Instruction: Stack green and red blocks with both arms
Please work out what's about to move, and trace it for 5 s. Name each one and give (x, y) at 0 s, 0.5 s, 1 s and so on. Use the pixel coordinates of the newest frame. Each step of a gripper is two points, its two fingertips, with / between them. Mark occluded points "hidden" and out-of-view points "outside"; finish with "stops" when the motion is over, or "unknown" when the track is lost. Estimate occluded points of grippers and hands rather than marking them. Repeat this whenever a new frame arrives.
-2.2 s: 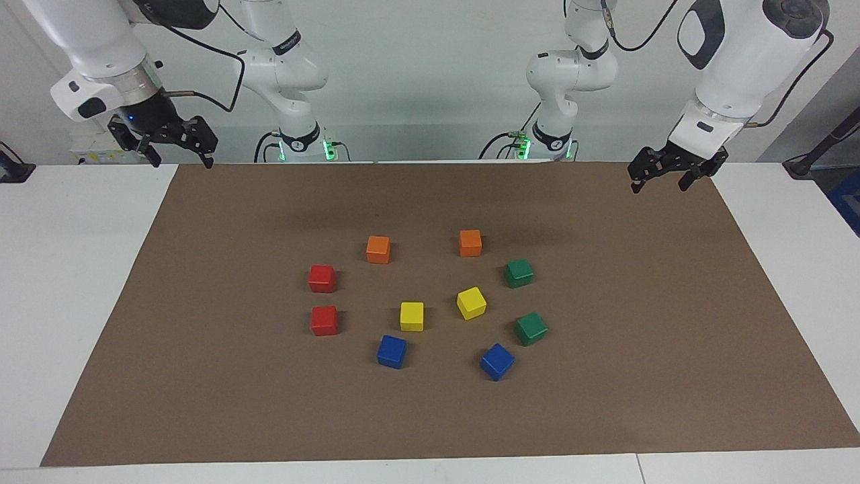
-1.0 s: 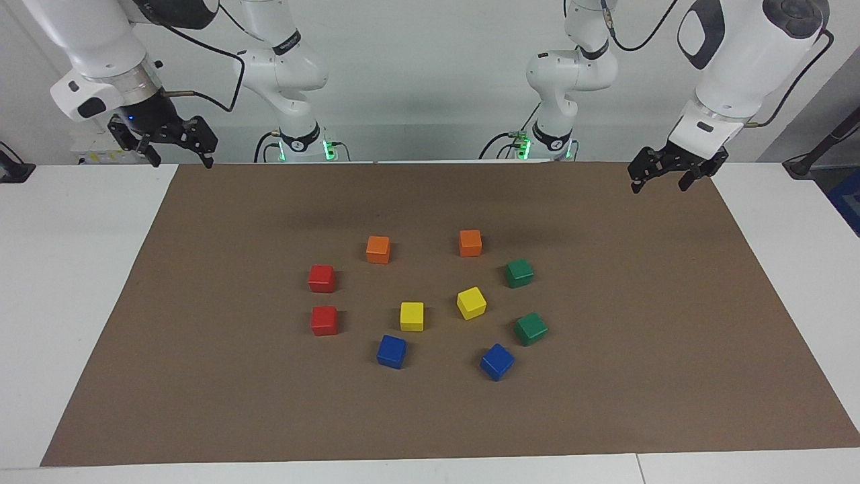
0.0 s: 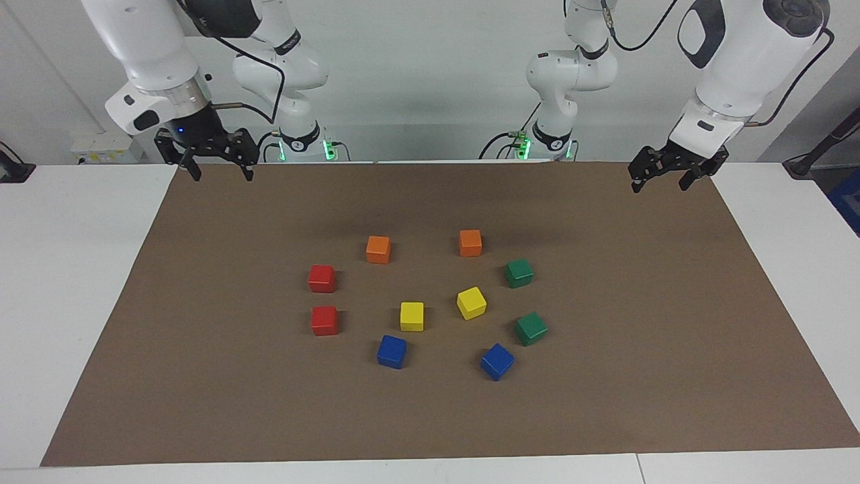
red cube: (321, 278) (321, 278) (321, 278) (321, 278) (321, 278) (321, 278) (321, 278) (320, 278) (287, 277) (237, 279) (224, 289)
green cube: (519, 273) (519, 273) (519, 273) (519, 273) (519, 273) (519, 273) (519, 273) (519, 273) (533, 273) (592, 272) (627, 281)
robot's left gripper: (638, 188)/(682, 185) (625, 197)/(668, 193) (552, 231)/(591, 227) (521, 259)/(557, 254) (500, 272)/(533, 264) (500, 276)/(533, 267) (503, 276)/(534, 265) (502, 277)/(533, 266) (512, 276)/(530, 270) (578, 273)/(598, 269) (615, 280)/(636, 279)
robot's right gripper: (214, 185)/(262, 185) (252, 230)/(297, 231) (275, 249)/(315, 252) (292, 265)/(331, 268) (299, 275)/(336, 277) (302, 280)/(338, 282) (302, 277)/(338, 280) (310, 280)/(332, 282) (288, 277)/(310, 278) (215, 278)/(238, 277) (214, 292)/(237, 290)

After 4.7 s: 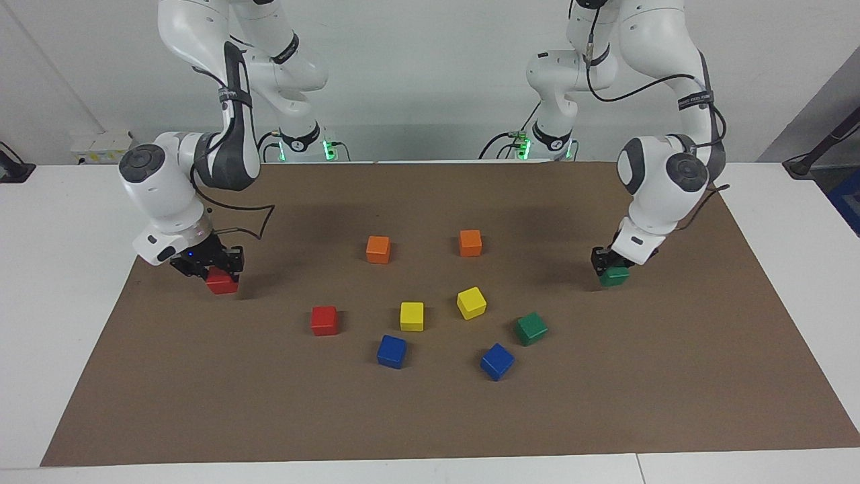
green cube: (613, 272) (633, 284) stops
robot's left gripper: (602, 273)/(622, 271) (619, 283)/(640, 283) (630, 286)/(650, 285) (626, 285)/(645, 282) (621, 285)/(654, 280) (609, 297)/(641, 286) (543, 328)/(575, 311) (516, 340)/(550, 326) (519, 338)/(552, 323) (515, 339)/(546, 322) (516, 339)/(543, 324)
robot's right gripper: (211, 282)/(234, 280) (214, 294)/(237, 292) (217, 294)/(239, 292) (220, 293)/(242, 291) (197, 293)/(238, 290) (226, 282)/(272, 280) (270, 305)/(314, 302) (288, 327)/(331, 325) (294, 331)/(335, 330) (305, 328)/(344, 327) (305, 324)/(344, 323)

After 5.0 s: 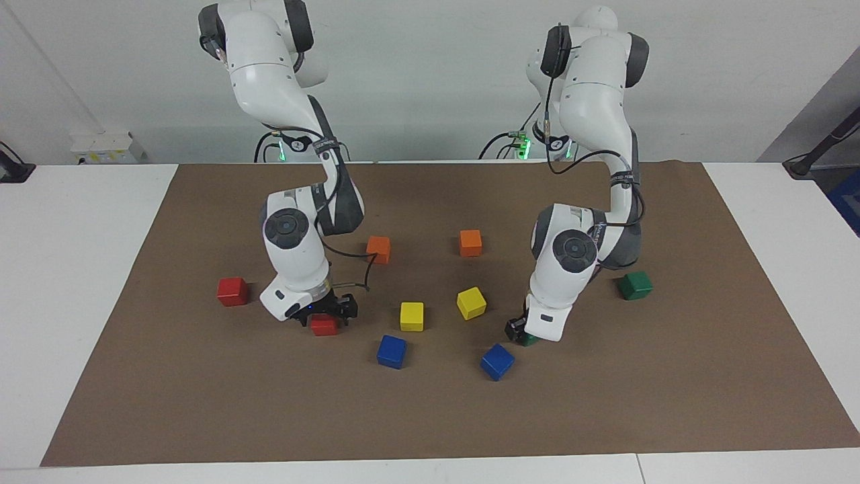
red cube: (324, 320) (324, 321) (261, 314) (217, 299) (217, 282) (218, 276) (217, 277) (220, 279) stops
green cube: (531, 328) (579, 299) (636, 272) (658, 263) (659, 263) (659, 264) (654, 266) (649, 268) stops
robot's left gripper: (517, 338)/(543, 325) (565, 307)/(585, 298) (644, 265)/(666, 262) (643, 267)/(665, 266) (647, 268)/(667, 265) (644, 271)/(664, 267) (641, 274)/(660, 270) (636, 274)/(656, 270) stops
robot's right gripper: (305, 324)/(344, 323) (314, 325)/(336, 324) (268, 319)/(292, 319) (199, 296)/(224, 294) (213, 278)/(236, 277) (208, 279)/(231, 278) (208, 280)/(232, 278) (210, 282)/(233, 281) stops

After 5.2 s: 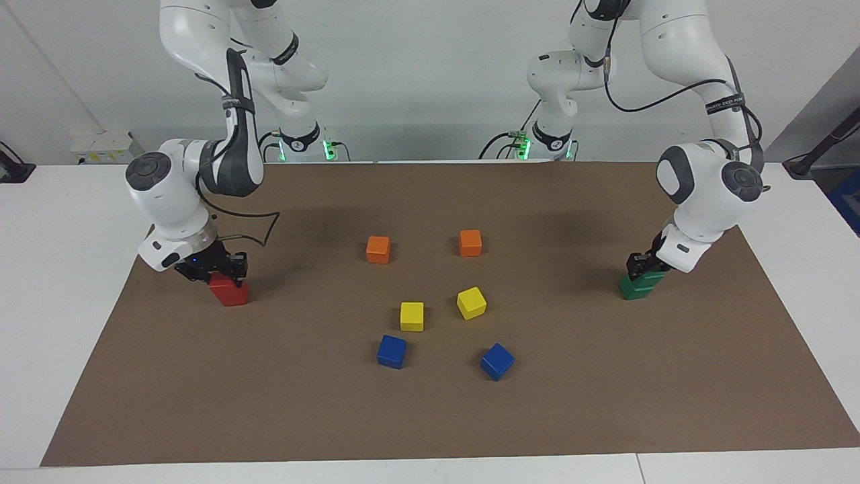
robot's left gripper: (634, 278)/(654, 275) (634, 278)/(653, 275) (632, 278)/(656, 275) (639, 275)/(674, 270) (665, 229)/(703, 223) (662, 195)/(701, 190) (651, 195)/(690, 191) (643, 191)/(684, 189) stops
robot's right gripper: (215, 286)/(238, 284) (215, 286)/(238, 284) (214, 285)/(239, 284) (204, 284)/(244, 281) (197, 281)/(238, 279) (179, 229)/(226, 226) (171, 200)/(220, 197) (164, 190)/(213, 187) (160, 185)/(210, 182) stops

